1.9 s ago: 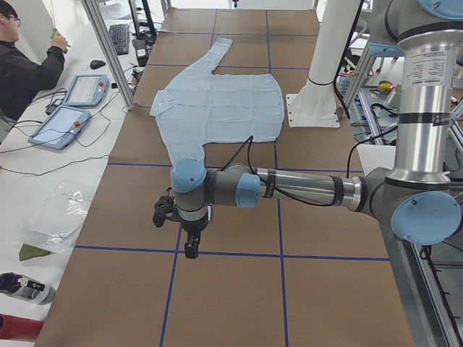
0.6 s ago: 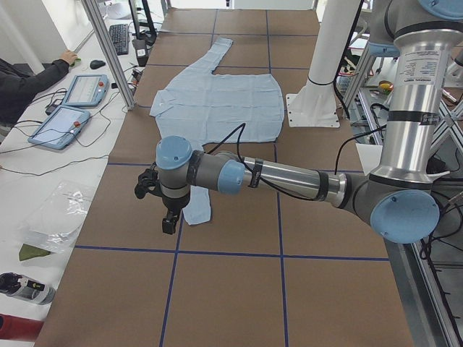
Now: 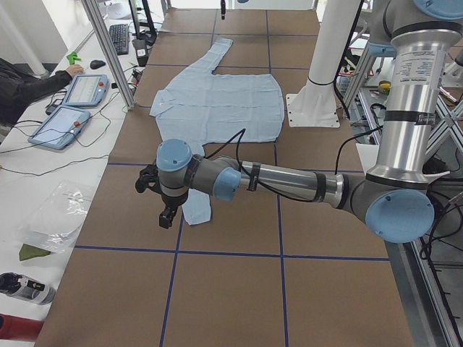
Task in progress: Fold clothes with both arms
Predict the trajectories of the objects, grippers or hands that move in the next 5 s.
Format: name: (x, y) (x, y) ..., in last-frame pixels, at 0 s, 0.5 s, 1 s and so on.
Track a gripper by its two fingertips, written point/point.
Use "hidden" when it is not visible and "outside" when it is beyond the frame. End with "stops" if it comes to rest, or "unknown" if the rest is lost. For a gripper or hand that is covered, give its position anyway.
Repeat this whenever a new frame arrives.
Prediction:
robot's right gripper: (222, 29)/(221, 23) (225, 35)/(225, 30) (229, 40)/(230, 35) (229, 42)/(229, 37) (229, 42)/(229, 38) (229, 42)/(230, 39) (230, 42)/(230, 39) (229, 42)/(230, 40) stops

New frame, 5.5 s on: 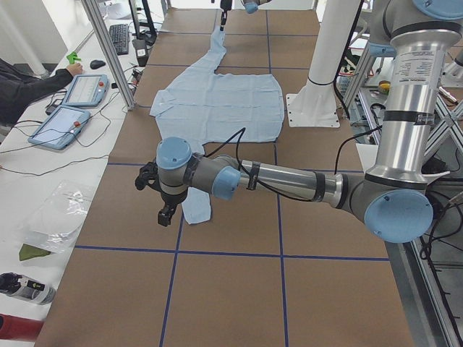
robot's left gripper: (168, 222)/(181, 200) (168, 224)/(181, 202) (169, 227)/(181, 205) (167, 234)/(179, 212) (167, 237)/(179, 214) (166, 236)/(178, 214) (165, 236)/(177, 214) (164, 239)/(175, 216) (180, 228)/(183, 206) (195, 221)/(193, 202) (202, 220)/(199, 203)
robot's right gripper: (221, 31)/(221, 31) (207, 32)/(207, 32) (193, 55)/(193, 55) (189, 74)/(189, 74) (190, 88)/(190, 88) (187, 100)/(187, 100) (189, 109)/(187, 105) (193, 103)/(190, 93) (197, 86)/(196, 77) (202, 68)/(201, 61) (203, 65)/(202, 58)

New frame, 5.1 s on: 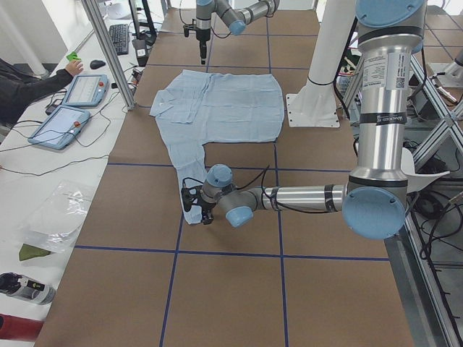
light blue long-sleeved shirt: (213, 119) (213, 119) (213, 119) (213, 119) (213, 119) (213, 118) (213, 117) (214, 114) (215, 112) stops
robot's left gripper: (203, 221)/(200, 204) (207, 223)/(204, 208) (210, 223)/(207, 209) (211, 222)/(209, 210) (210, 218)/(209, 213) (209, 214)/(209, 214) (211, 194)/(211, 194) (193, 156)/(193, 156) (182, 106)/(182, 105) (200, 85)/(200, 85) (213, 79)/(213, 79)
robot's right gripper: (203, 65)/(202, 58) (203, 65)/(202, 57) (204, 65)/(203, 58) (204, 65)/(203, 58) (204, 65)/(203, 58) (204, 65)/(203, 57) (206, 62)/(205, 54) (211, 55)/(211, 47) (215, 47)/(214, 38) (217, 40)/(215, 32) (218, 40)/(216, 32)

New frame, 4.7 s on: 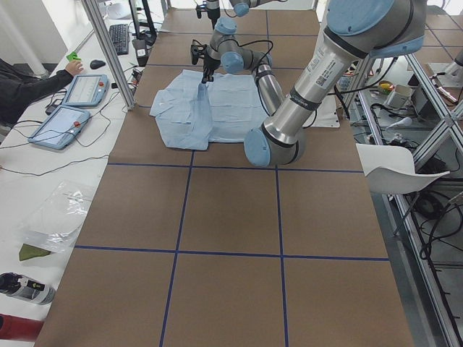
robot's left gripper: (205, 82)/(205, 82) (216, 78)/(216, 78) (216, 76)/(216, 76) (211, 69)/(211, 69) (205, 69)/(205, 68) (201, 62)/(201, 62) (196, 58)/(196, 58) (190, 58)/(190, 58) (189, 59)/(189, 59) (194, 64)/(194, 63) (202, 74)/(202, 74)

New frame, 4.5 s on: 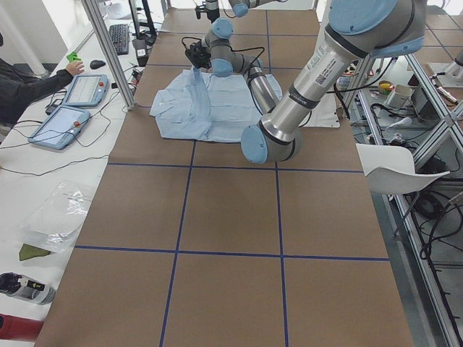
robot's left gripper: (195, 64)/(195, 64) (203, 74)/(203, 74) (209, 81)/(209, 81) (216, 80)/(216, 80) (219, 79)/(218, 76) (219, 87)/(217, 73) (225, 88)/(223, 73) (232, 90)/(231, 75) (234, 95)/(233, 80) (235, 100)/(234, 85) (235, 102)/(235, 88)
robot's right gripper: (217, 40)/(215, 32) (217, 40)/(215, 32) (217, 41)/(215, 32) (217, 41)/(216, 33) (217, 41)/(216, 33) (216, 41)/(215, 33) (216, 43)/(216, 36) (229, 54)/(230, 49) (248, 69)/(249, 63) (264, 79)/(264, 72) (266, 76)/(267, 69)

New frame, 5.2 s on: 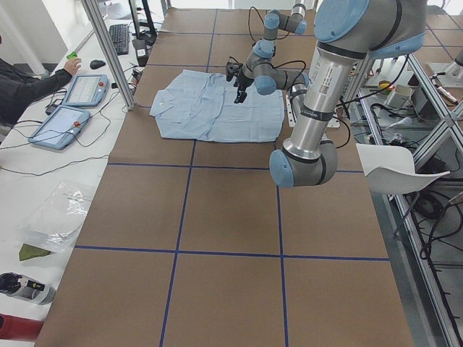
robot's left gripper: (235, 103)/(235, 88) (235, 103)/(235, 88) (235, 103)/(235, 88) (235, 103)/(235, 88) (236, 104)/(235, 89) (236, 105)/(236, 90) (236, 105)/(236, 90) (237, 107)/(236, 93) (245, 125)/(243, 111) (261, 137)/(258, 124) (271, 138)/(268, 127)
robot's right gripper: (267, 77)/(268, 71) (267, 78)/(268, 73) (269, 79)/(269, 74) (269, 79)/(270, 75) (269, 78)/(270, 75) (269, 78)/(270, 75) (269, 77)/(269, 75) (267, 74)/(267, 74) (264, 71)/(264, 71) stops

